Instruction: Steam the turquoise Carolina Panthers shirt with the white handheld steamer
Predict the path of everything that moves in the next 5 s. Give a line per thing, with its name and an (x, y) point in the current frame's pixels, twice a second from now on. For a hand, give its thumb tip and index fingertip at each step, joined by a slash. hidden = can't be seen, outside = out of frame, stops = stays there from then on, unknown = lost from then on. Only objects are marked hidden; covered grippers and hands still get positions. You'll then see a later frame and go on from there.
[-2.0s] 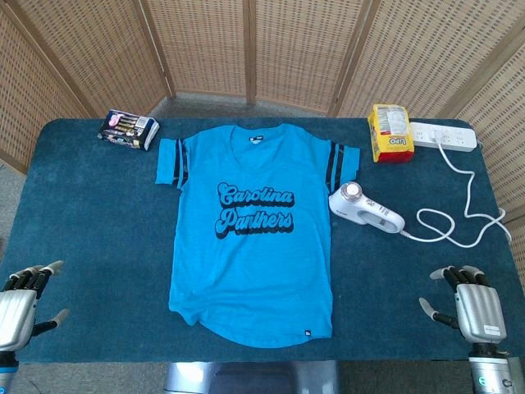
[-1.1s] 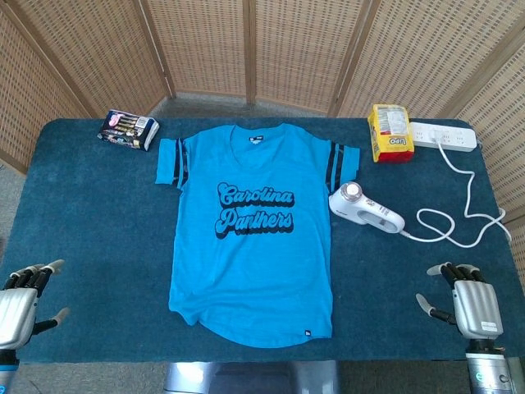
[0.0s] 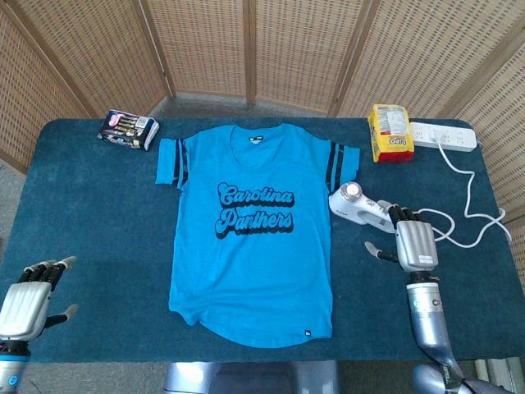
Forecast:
left robot hand: (77, 306)/(75, 259) (75, 306)/(72, 259) (74, 306)/(72, 259) (72, 305)/(70, 259) (75, 306)/(73, 259) (75, 309)/(72, 262) (73, 311)/(71, 263) (72, 311)/(71, 263) (74, 310)/(73, 262) (91, 310)/(94, 262) (139, 318)/(156, 274)
right robot hand: (366, 243)/(379, 203) (366, 226)/(381, 186) (368, 224)/(384, 185) (371, 221)/(390, 181) (374, 217)/(395, 176) (375, 213)/(390, 178) (378, 211)/(390, 178) (379, 212)/(386, 185) (376, 212)/(378, 188) stops

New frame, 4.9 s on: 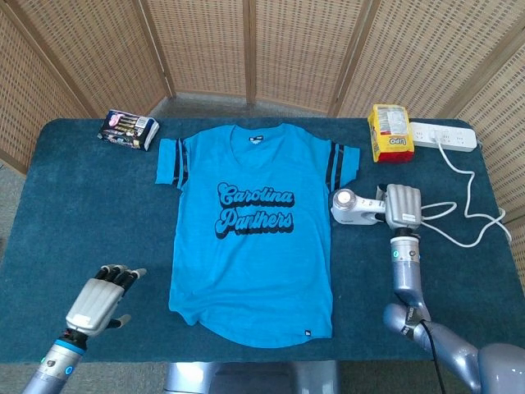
white handheld steamer: (369, 209) (370, 211) (364, 214) (352, 225) (334, 241) (319, 251) (295, 260) (302, 258) (311, 253) (296, 254) (285, 258)
left robot hand: (130, 317)/(145, 272) (172, 321)/(191, 283) (185, 314)/(200, 289) (194, 308)/(202, 295) (197, 305)/(200, 297) (200, 303)/(202, 297) stops
right robot hand: (376, 216)/(378, 191) (378, 218)/(381, 193) (375, 222)/(378, 195) (364, 232)/(365, 204) (345, 247)/(344, 219) (328, 256)/(325, 228) (304, 266)/(300, 239) (311, 264)/(307, 237) (319, 259)/(317, 232) (305, 260)/(301, 234) (294, 263)/(290, 238)

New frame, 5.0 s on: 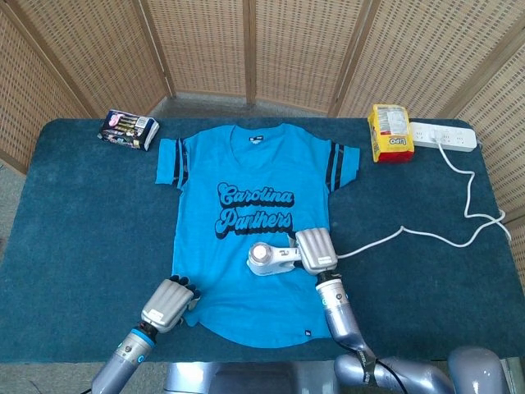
white handheld steamer: (285, 258) (303, 254) (290, 258) (278, 261) (289, 250) (298, 242) (293, 258) (296, 256) (302, 242) (299, 250) (295, 259)
right robot hand: (294, 263)/(290, 238) (312, 259)/(309, 232) (299, 263)/(295, 237) (287, 266)/(283, 239) (298, 254)/(295, 227) (307, 248)/(305, 222) (302, 263)/(299, 236) (306, 261)/(304, 234) (311, 247)/(310, 221) (310, 256)/(308, 230) (307, 266)/(304, 239)

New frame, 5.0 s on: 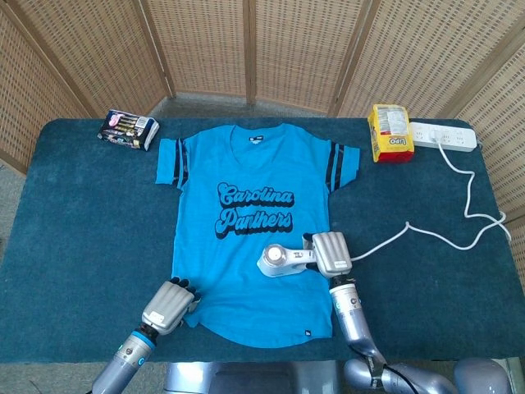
white handheld steamer: (295, 259) (301, 244) (281, 254) (296, 250) (291, 251) (288, 252) (301, 252) (311, 260) (287, 273) (284, 267) (299, 245)
right robot hand: (307, 266)/(304, 239) (311, 251)/(309, 225) (290, 261)/(286, 236) (305, 256)/(302, 230) (300, 257)/(297, 232) (296, 258)/(293, 233) (309, 258)/(307, 232) (321, 266)/(318, 240) (298, 280)/(293, 253) (295, 271)/(290, 245) (309, 250)/(307, 224)

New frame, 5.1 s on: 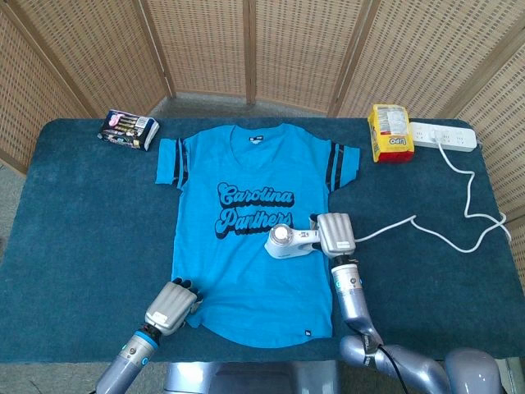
white handheld steamer: (303, 240) (309, 238) (312, 240) (345, 217) (375, 215) (379, 218) (380, 221) (381, 224) stops
left robot hand: (201, 301)/(202, 295) (202, 301)/(203, 295) (201, 302)/(202, 296) (202, 303)/(203, 296) (202, 303)/(203, 297) (200, 303)/(201, 297) (201, 303)/(202, 297) (202, 303)/(203, 298) (203, 304)/(203, 298) (191, 317)/(202, 298) (178, 325)/(194, 294)
right robot hand: (313, 245)/(311, 219) (318, 245)/(317, 218) (322, 245)/(320, 218) (357, 223)/(360, 195) (385, 222)/(390, 197) (388, 225)/(394, 200) (386, 229)/(391, 200) (386, 233)/(396, 192) (384, 236)/(400, 186) (382, 241)/(398, 191) (385, 249)/(400, 198)

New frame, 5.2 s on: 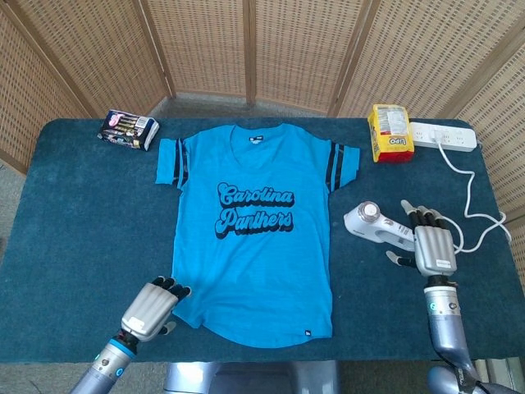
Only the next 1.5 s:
left robot hand: (175, 324)/(189, 291) (117, 305)/(125, 273) (53, 299)/(52, 266) (24, 305)/(19, 272)
right robot hand: (387, 253)/(403, 201) (402, 263)/(413, 233) (417, 275)/(429, 257) (422, 284)/(435, 268)

